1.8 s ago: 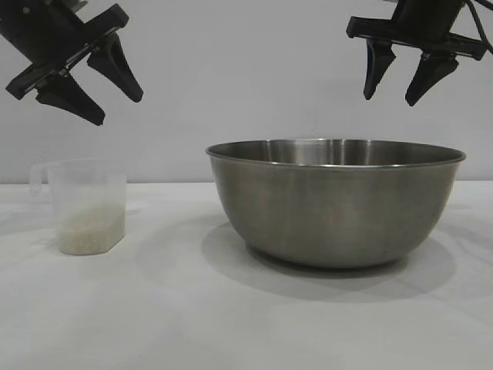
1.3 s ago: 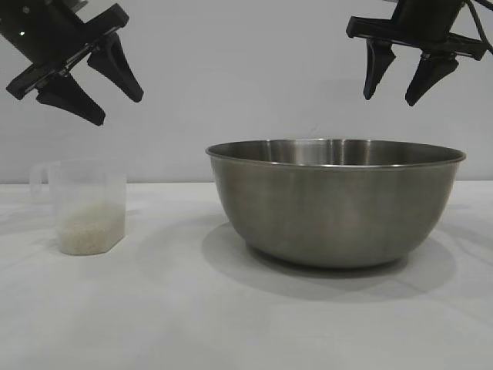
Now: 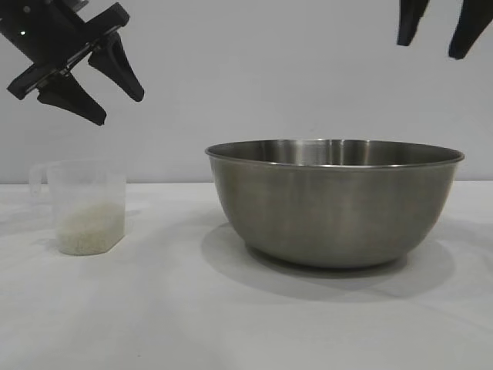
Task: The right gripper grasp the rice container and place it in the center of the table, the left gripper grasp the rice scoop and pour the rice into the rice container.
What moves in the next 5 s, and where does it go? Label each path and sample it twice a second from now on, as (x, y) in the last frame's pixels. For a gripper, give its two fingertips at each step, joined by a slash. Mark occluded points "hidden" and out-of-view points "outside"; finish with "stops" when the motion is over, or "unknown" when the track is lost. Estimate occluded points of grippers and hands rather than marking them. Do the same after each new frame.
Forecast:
stainless steel bowl: (335, 202) (335, 202) (330, 202) (306, 203) (260, 203) stops
right gripper: (403, 44)/(456, 57) (421, 122)/(456, 130) (429, 182)/(449, 186) (402, 183)/(412, 185) (356, 182)/(371, 184) (331, 119)/(392, 133) (414, 62)/(478, 65) outside outside outside outside

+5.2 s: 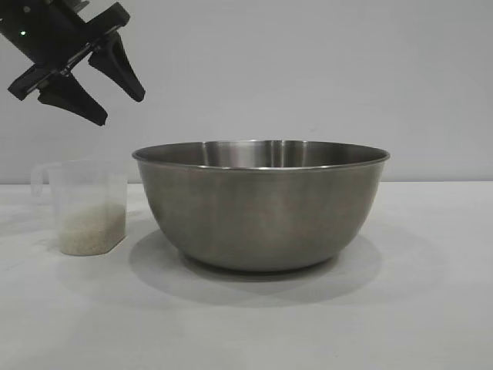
left gripper: (141, 99)/(103, 122) (101, 86)/(62, 105) (61, 74)/(21, 88) (13, 39)/(1, 51) outside outside outside outside outside outside outside

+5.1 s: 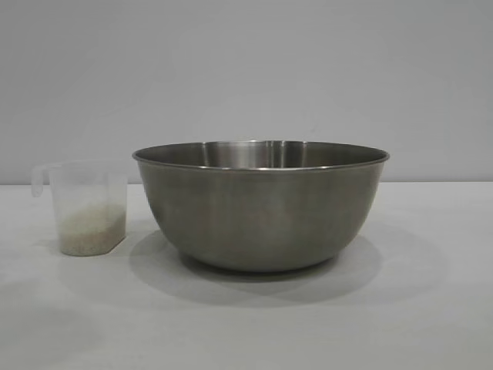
clear plastic measuring cup: (86, 206) (86, 206) (86, 206) (86, 206) (86, 206) (86, 206) (86, 206) (87, 206) (96, 205) (105, 184) (115, 86)
left gripper: outside outside (23, 177)/(34, 172) (35, 185)/(50, 181) (32, 194)/(48, 189) (33, 204)/(46, 198) (37, 199)/(41, 184) (51, 189)/(60, 176) (64, 190)/(81, 181) (77, 165)/(96, 160) (90, 69)/(104, 72)

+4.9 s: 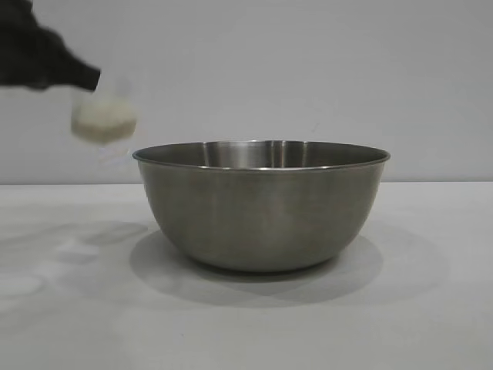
clear plastic measuring cup: (105, 96) (169, 37) (188, 41) (207, 45) (222, 45) (225, 35) (228, 25) (220, 25) (193, 11) (87, 51) (69, 141)
left gripper: (82, 78)/(96, 79) (135, 24)/(145, 36) (164, 16)/(174, 23) (194, 7)/(202, 10) (216, 0)/(224, 0) (218, 0)/(226, 0) (220, 0)/(228, 0) (203, 0)/(210, 0) (159, 0)/(166, 0) (79, 29)/(89, 28) (62, 119)/(75, 118)

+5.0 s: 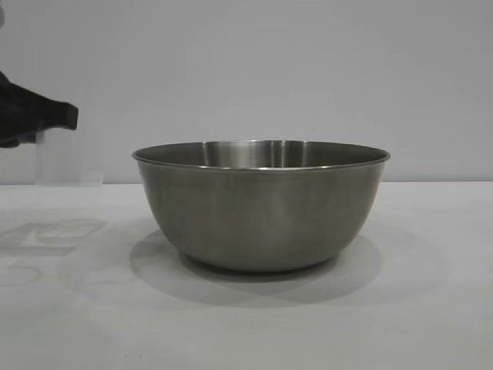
clear plastic measuring cup: (69, 141) (75, 162) (82, 183) (87, 200) stops
left gripper: (62, 119)/(75, 118) (50, 153)/(65, 146) (39, 187)/(54, 175) (24, 214)/(35, 195) (10, 102)/(20, 134) (0, 11)/(17, 39) outside outside outside outside outside

